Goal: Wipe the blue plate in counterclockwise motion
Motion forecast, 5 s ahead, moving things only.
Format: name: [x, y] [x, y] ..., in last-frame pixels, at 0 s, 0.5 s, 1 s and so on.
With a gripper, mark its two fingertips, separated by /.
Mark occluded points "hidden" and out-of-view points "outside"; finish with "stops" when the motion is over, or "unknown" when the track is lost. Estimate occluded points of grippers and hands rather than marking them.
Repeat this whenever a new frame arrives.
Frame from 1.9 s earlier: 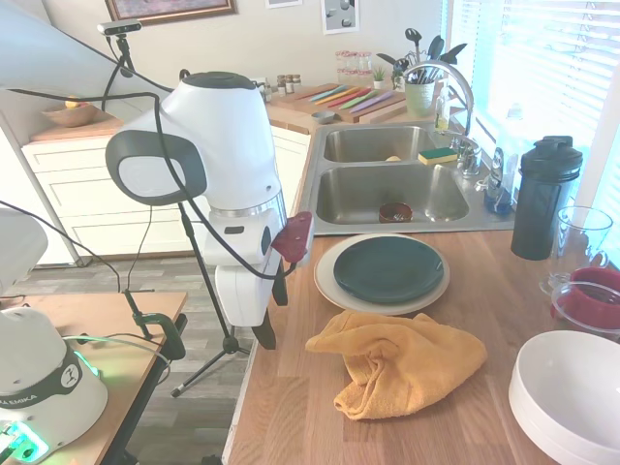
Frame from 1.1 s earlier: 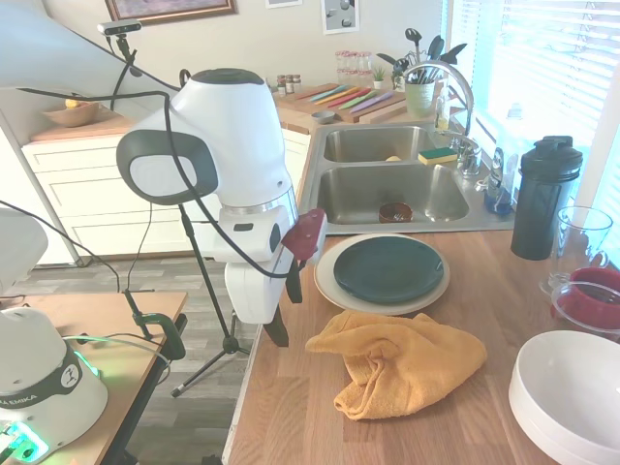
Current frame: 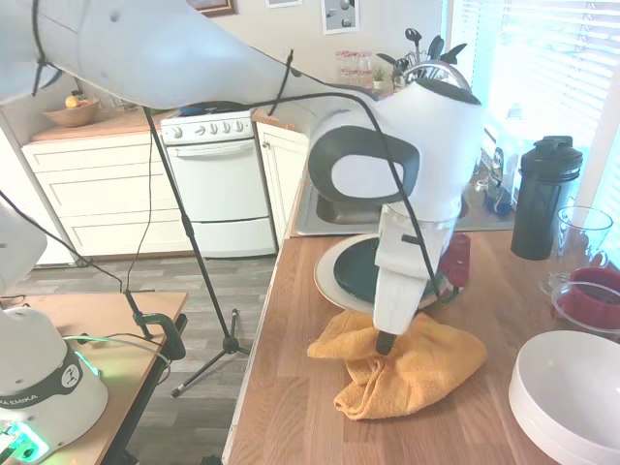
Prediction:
orange towel: [398, 362] [398, 362] [399, 361] [399, 357] [400, 355] [398, 342] [395, 292] [376, 263] [350, 245] [324, 227] [327, 242]
gripper: [382, 347]/[394, 309] [395, 370]/[407, 331] [394, 364]/[405, 326] [396, 356]/[403, 332] [399, 349]/[402, 339] [402, 334]/[403, 332] [393, 272]/[393, 270] [368, 204]/[368, 203] [339, 184]/[339, 183] [314, 199]/[314, 198] [324, 230]/[324, 229]

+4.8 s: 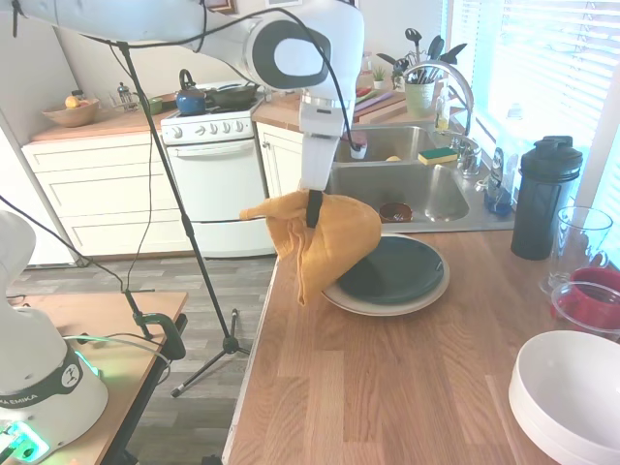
orange towel: [320, 236] [345, 254] [370, 260] [379, 241] [368, 249] [352, 263] [356, 261] [365, 255] [374, 248] [366, 263] [359, 277]
gripper: [315, 221]/[315, 220] [349, 241]/[350, 240] [374, 249]/[375, 247] [383, 229]/[383, 228] [372, 222]/[372, 221] [349, 250]/[349, 249] [364, 272]/[365, 271] [378, 256]/[379, 254] [374, 241]/[375, 240] [349, 250]/[349, 249] [354, 276]/[355, 274]

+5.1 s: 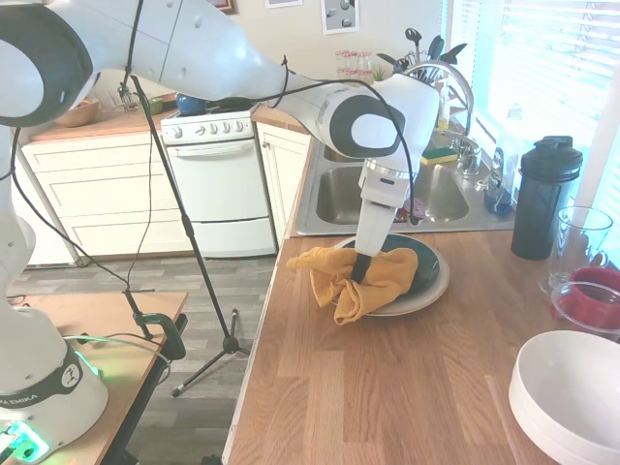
orange towel: [357, 280] [373, 272] [372, 269] [358, 280] [322, 306] [286, 333] [283, 340] [301, 333] [306, 333] [308, 334] [309, 340]
gripper: [358, 277]/[359, 276] [373, 267]/[373, 265] [376, 264]/[376, 263] [352, 263]/[353, 261] [316, 320]/[317, 318] [259, 335]/[260, 332] [275, 322]/[276, 319] [300, 322]/[301, 320] [305, 321]/[306, 319] [307, 323]/[309, 317] [307, 330]/[313, 314]

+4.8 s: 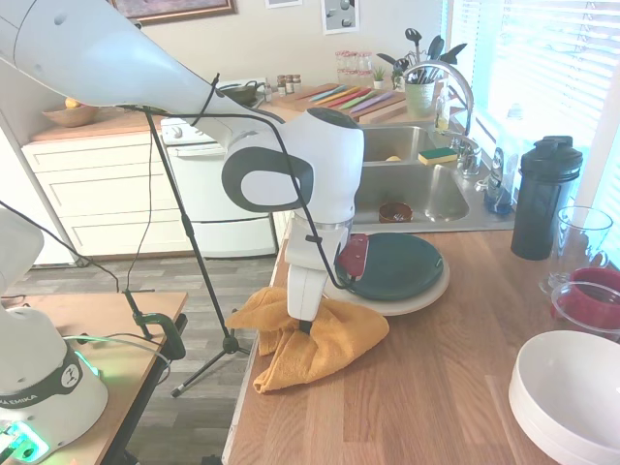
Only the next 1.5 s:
gripper: [308, 326]/[311, 315] [308, 331]/[314, 314] [305, 340]/[316, 307] [298, 340]/[313, 303]

